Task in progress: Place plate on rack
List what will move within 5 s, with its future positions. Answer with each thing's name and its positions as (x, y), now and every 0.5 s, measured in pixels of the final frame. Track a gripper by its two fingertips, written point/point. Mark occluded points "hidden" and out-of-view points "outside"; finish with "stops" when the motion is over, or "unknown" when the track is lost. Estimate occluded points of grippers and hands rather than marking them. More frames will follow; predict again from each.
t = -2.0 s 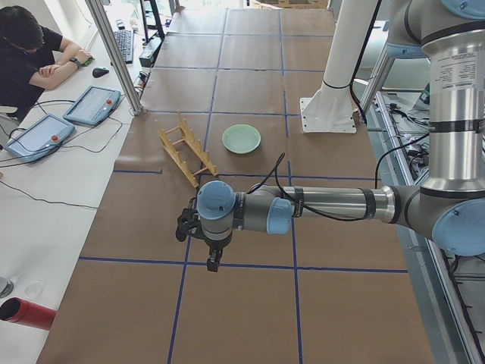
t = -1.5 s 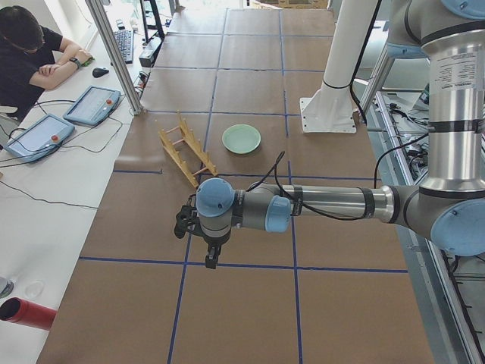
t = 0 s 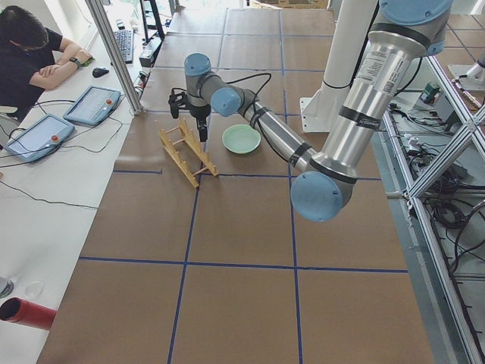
light green plate: (241, 139) (241, 139) (241, 139) (241, 139) (241, 139) (241, 139) (240, 141) (234, 129) (222, 105) (209, 82) (186, 69)
robot gripper: (203, 142)/(204, 137) (216, 133)/(216, 129) (228, 124)/(228, 120) (233, 128)/(233, 123) (234, 129)/(234, 125) (234, 130)/(234, 126) (233, 130)/(234, 127) (228, 117)/(228, 114) (218, 90)/(219, 89) (207, 65)/(208, 64) (182, 55)/(183, 53)

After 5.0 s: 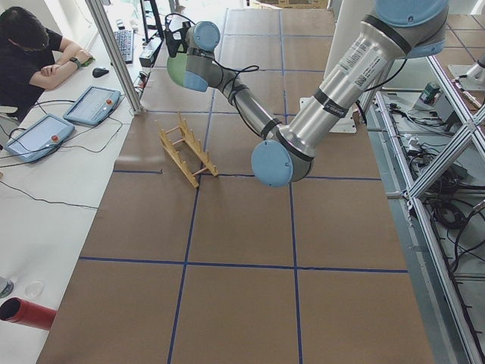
light green plate: (186, 68) (177, 81) (168, 93) (162, 105) (166, 112) (169, 119) stops
robot gripper: (182, 55)/(183, 53) (173, 69)/(173, 67) (163, 83)/(164, 81) (158, 95)/(158, 92) (160, 102)/(161, 99) (163, 109)/(163, 106) (167, 116)/(166, 111) (171, 122)/(169, 117) (179, 143)/(178, 137) (193, 183)/(194, 177) (190, 228)/(192, 222)

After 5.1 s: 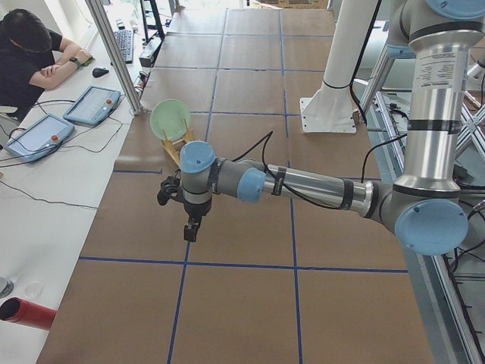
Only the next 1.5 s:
robot gripper: (189, 241)/(192, 235) (198, 254)/(200, 248) (206, 266)/(208, 259) (207, 266)/(208, 260)

